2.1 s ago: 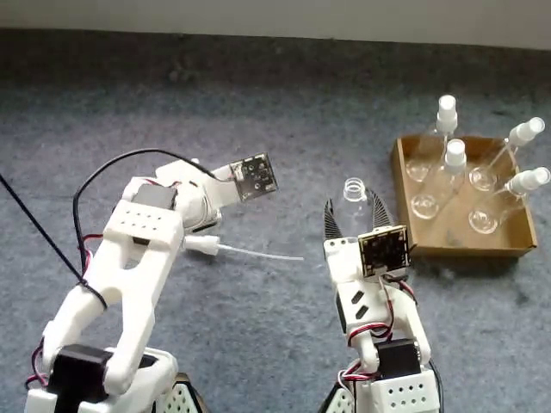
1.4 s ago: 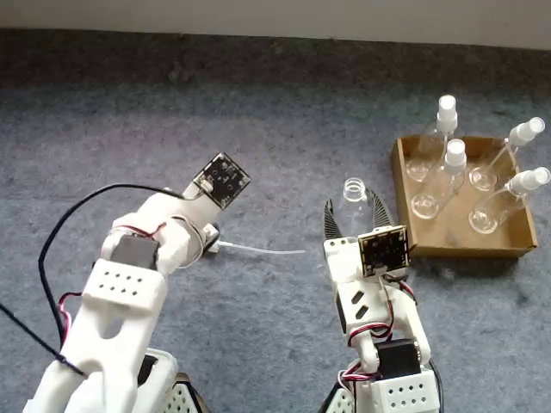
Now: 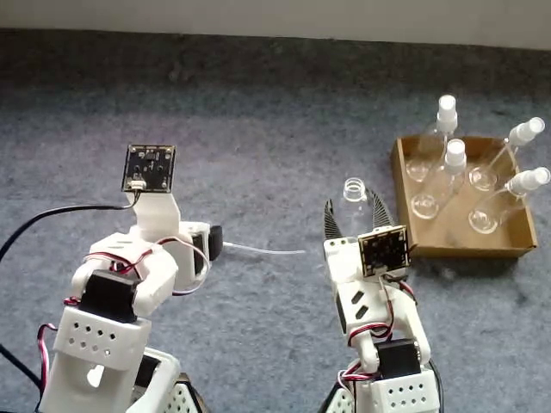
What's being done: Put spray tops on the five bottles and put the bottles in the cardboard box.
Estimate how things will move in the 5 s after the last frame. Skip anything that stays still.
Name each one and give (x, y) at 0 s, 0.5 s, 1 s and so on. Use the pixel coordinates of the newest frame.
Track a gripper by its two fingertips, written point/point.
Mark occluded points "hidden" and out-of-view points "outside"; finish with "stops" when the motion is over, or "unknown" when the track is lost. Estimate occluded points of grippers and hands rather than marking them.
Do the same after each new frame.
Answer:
left gripper: (190, 234)/(215, 237) (189, 230)/(215, 230) (187, 223)/(215, 222) (184, 219)/(218, 208) (197, 222)/(232, 209) (212, 223)/(242, 210) (214, 214)/(242, 197) (208, 212)/(236, 194) (203, 223)/(228, 208) (196, 242)/(223, 229) (195, 254)/(221, 241)

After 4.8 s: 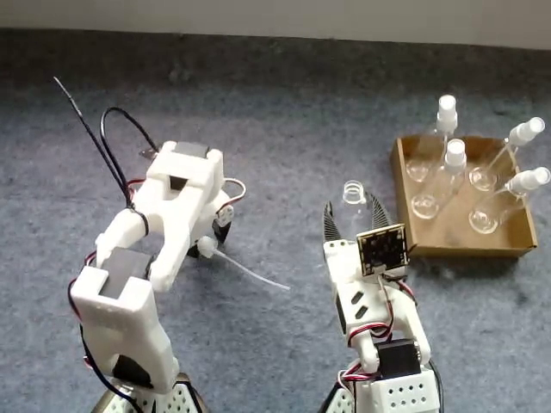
white spray top with tube: (220, 255) (219, 254) (215, 253) (219, 237) (238, 207) (274, 152) (295, 113) (304, 115) (298, 117) (309, 151) (318, 179)
clear plastic bottle: (353, 218) (353, 218) (353, 218) (353, 218) (353, 218) (351, 218) (342, 218) (335, 214) (330, 215) stops
left gripper: (195, 256)/(221, 243) (196, 251)/(220, 240) (196, 245)/(218, 238) (205, 223)/(227, 221) (227, 187)/(252, 186) (260, 129)/(289, 130) (275, 88)/(312, 92) (275, 91)/(321, 98) (270, 94)/(314, 100) (288, 131)/(324, 140) (299, 163)/(333, 174)
right gripper: (329, 202)/(367, 191) (329, 202)/(367, 191) (329, 202)/(367, 191) (329, 202)/(367, 191) (329, 202)/(367, 191) (326, 203)/(365, 191) (316, 203)/(354, 190) (309, 198)/(349, 183) (303, 200)/(342, 184) stops

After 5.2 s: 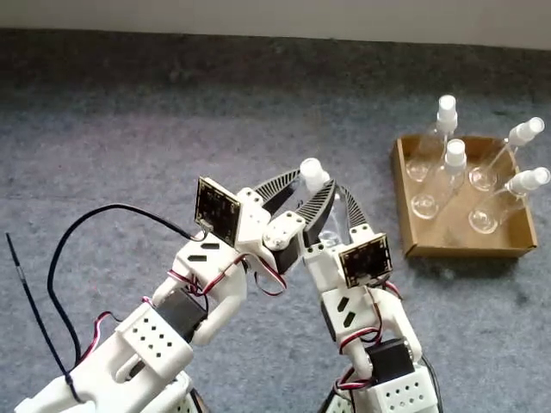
left gripper: (300, 169)/(334, 180) (302, 167)/(335, 178) (302, 166)/(335, 179) (299, 173)/(333, 185) (304, 170)/(337, 183) (308, 168)/(340, 182) (308, 168)/(341, 182) (307, 168)/(341, 183) (302, 171)/(341, 187) (280, 180)/(335, 206) (251, 193)/(320, 225)
right gripper: (302, 201)/(339, 186) (302, 199)/(340, 182) (301, 199)/(340, 179) (299, 201)/(339, 181) (302, 200)/(342, 181) (304, 198)/(344, 180) (303, 197)/(343, 178) stops

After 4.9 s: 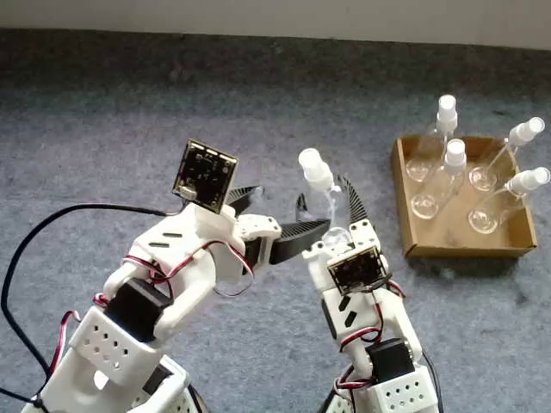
white spray top with tube: (321, 180) (329, 179) (342, 177) (358, 179) (375, 181) (395, 181) (417, 179) (467, 173) (494, 175) (520, 177) (530, 178)
clear plastic bottle: (330, 214) (337, 215) (350, 216) (364, 218) (379, 220) (397, 221) (417, 220) (451, 211) (473, 208) (494, 206) (503, 205)
left gripper: (262, 188)/(331, 221) (214, 205)/(263, 225) (173, 216)/(185, 218) (168, 237)/(179, 237) (163, 258)/(173, 256) (161, 275)/(172, 274) (162, 290)/(174, 290) stops
right gripper: (301, 194)/(339, 176) (309, 195)/(348, 179) (322, 195)/(361, 181) (338, 199)/(378, 188) (354, 203)/(395, 194) (371, 203)/(413, 197) (391, 199)/(432, 196) (432, 184)/(477, 190) (459, 177)/(503, 190) (486, 170)/(529, 189) (498, 166)/(541, 189)

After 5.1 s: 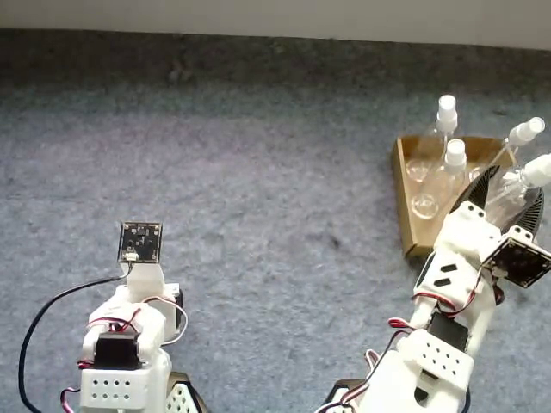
white spray top with tube: (530, 178) (539, 157) (530, 138) (528, 141) (521, 145) (509, 147) (499, 150) (494, 141) (498, 142) (503, 145) (501, 151)
clear plastic bottle: (503, 205) (511, 182) (504, 166) (504, 170) (499, 175) (491, 181) (486, 184) (482, 175) (486, 174) (490, 177) (488, 182)
right gripper: (498, 166)/(542, 189) (507, 150)/(549, 173) (495, 139)/(538, 157) (494, 141)/(537, 158) (489, 146)/(532, 161) (480, 154)/(524, 165) (472, 157)/(518, 167) (467, 151)/(513, 161) (471, 152)/(517, 162) (476, 155)/(521, 165) (474, 159)/(519, 169)

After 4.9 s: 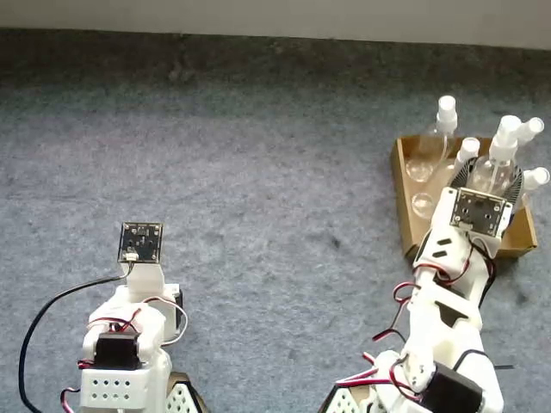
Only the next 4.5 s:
white spray top with tube: (502, 149) (494, 158) (506, 167) (520, 168) (523, 162) (524, 154) (523, 146) (518, 149) (510, 159) (508, 161)
clear plastic bottle: (489, 181) (483, 188) (487, 194) (494, 193) (497, 188) (500, 182) (501, 175) (497, 178) (490, 187) (488, 188)
right gripper: (475, 157)/(519, 168) (468, 169)/(512, 178) (472, 175)/(512, 188) (479, 172)/(518, 189) (482, 167)/(521, 184) (486, 161)/(526, 176) (488, 155)/(529, 169) (484, 159)/(524, 173) (476, 170)/(516, 183) (474, 172)/(514, 185)

